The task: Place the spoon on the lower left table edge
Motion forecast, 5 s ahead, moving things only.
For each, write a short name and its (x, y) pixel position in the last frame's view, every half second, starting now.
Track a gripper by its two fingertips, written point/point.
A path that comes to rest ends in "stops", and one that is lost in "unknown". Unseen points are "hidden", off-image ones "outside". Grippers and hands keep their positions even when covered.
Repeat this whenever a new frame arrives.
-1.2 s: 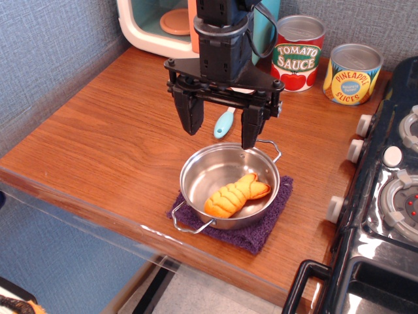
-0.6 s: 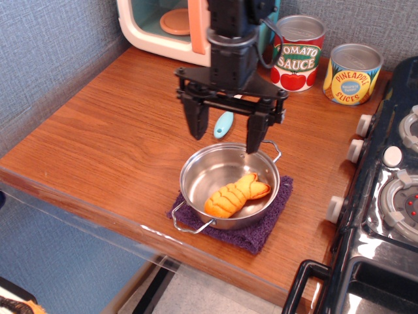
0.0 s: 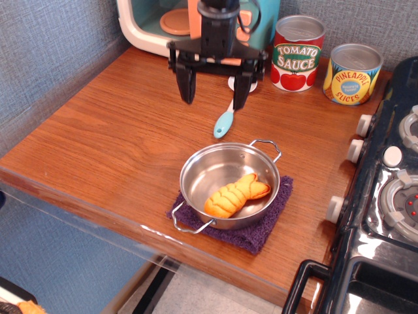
white spoon with blue handle: (234, 106) (234, 106) (234, 106) (235, 105) (235, 105) (226, 104) (200, 87) (138, 86) (97, 106) (93, 113) (80, 114)
black robot gripper: (188, 103)/(238, 109) (189, 123)/(235, 126) (193, 125)/(238, 128) (196, 130)/(239, 133) (209, 130)/(238, 132) (208, 126)/(231, 127) (176, 108)/(198, 112) (108, 107)/(128, 113) (66, 127)/(85, 134) (61, 133)/(79, 141) (49, 134)/(66, 142)

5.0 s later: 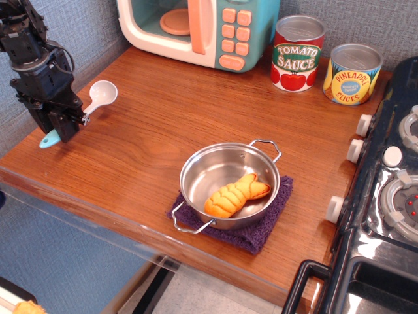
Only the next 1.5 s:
white spoon with blue handle: (80, 114) (73, 125) stops
black robot gripper: (49, 134)/(66, 142) (43, 137)/(66, 144) (53, 124)/(85, 134) (63, 110)/(103, 124)

